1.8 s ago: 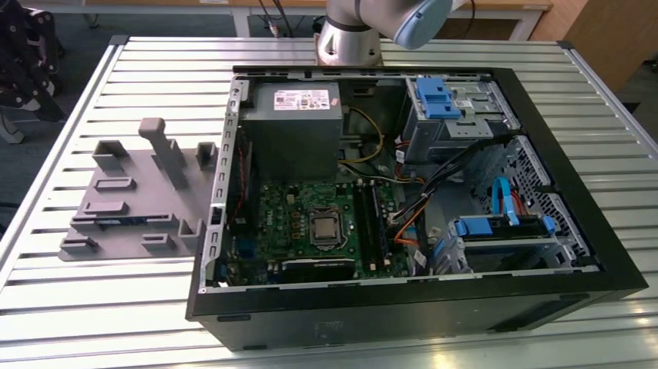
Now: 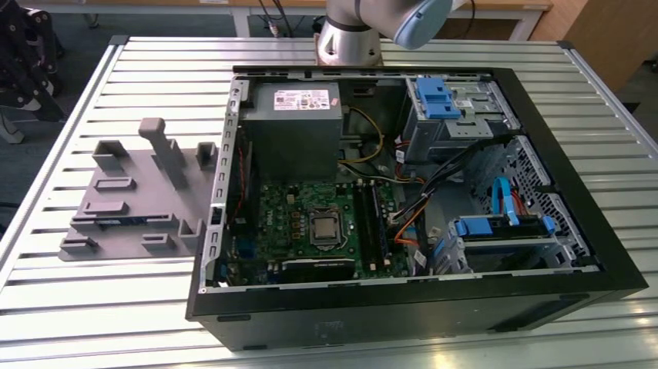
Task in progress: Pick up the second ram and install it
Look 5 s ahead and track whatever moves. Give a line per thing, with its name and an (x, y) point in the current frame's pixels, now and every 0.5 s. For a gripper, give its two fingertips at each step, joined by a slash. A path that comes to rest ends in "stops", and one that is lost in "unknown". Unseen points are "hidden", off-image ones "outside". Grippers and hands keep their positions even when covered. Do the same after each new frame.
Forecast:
gripper: (51, 120)/(51, 120) (51, 120)/(51, 120) (51, 120)/(51, 120) (52, 122)/(52, 122) (53, 127)/(53, 127) (54, 129)/(54, 129) (54, 131)/(54, 131) stops

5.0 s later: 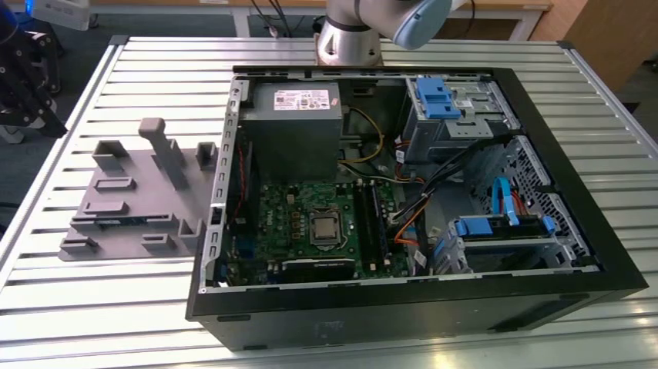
gripper: (55, 136)/(55, 136) (55, 136)/(55, 136) (55, 136)/(54, 136) (58, 132)/(52, 141) (59, 132)/(52, 141) (61, 131)/(51, 145) (62, 133)/(52, 146) (62, 133)/(53, 147) (65, 137)/(56, 150) stops

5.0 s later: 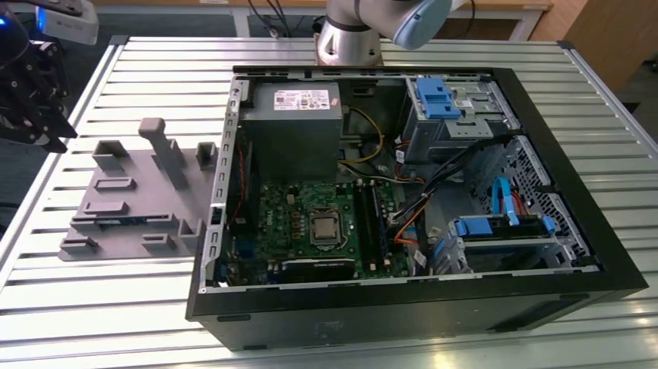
gripper: (66, 139)/(57, 152) (68, 141)/(59, 154) (69, 141)/(60, 155) (70, 143)/(61, 156) (71, 144)/(62, 157) (71, 145)/(63, 158) (72, 145)/(63, 159) (73, 148)/(65, 161) stops

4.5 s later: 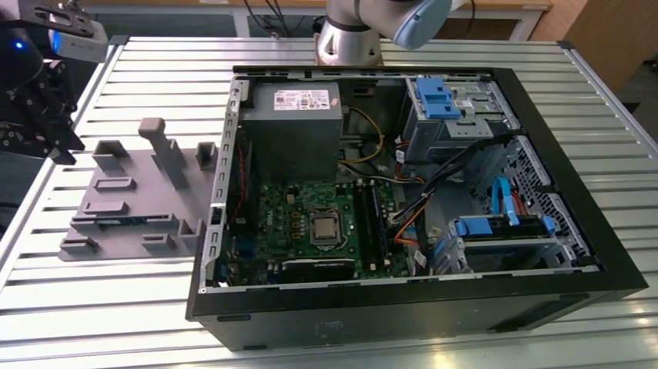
gripper: (74, 151)/(67, 164) (74, 151)/(67, 165) (75, 153)/(68, 166) (77, 154)/(69, 168) (78, 156)/(71, 170) (80, 160)/(73, 173) (80, 160)/(74, 174) stops

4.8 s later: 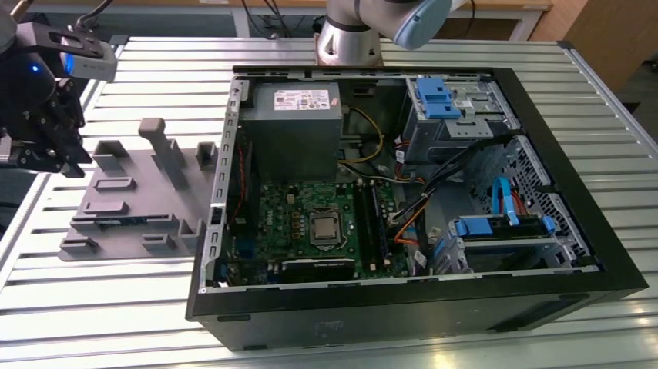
gripper: (82, 164)/(76, 178) (83, 166)/(76, 179) (83, 170)/(77, 184) (85, 174)/(78, 187) (88, 176)/(82, 190) (89, 177)/(83, 191) (90, 178)/(84, 192) (90, 179)/(85, 192) stops

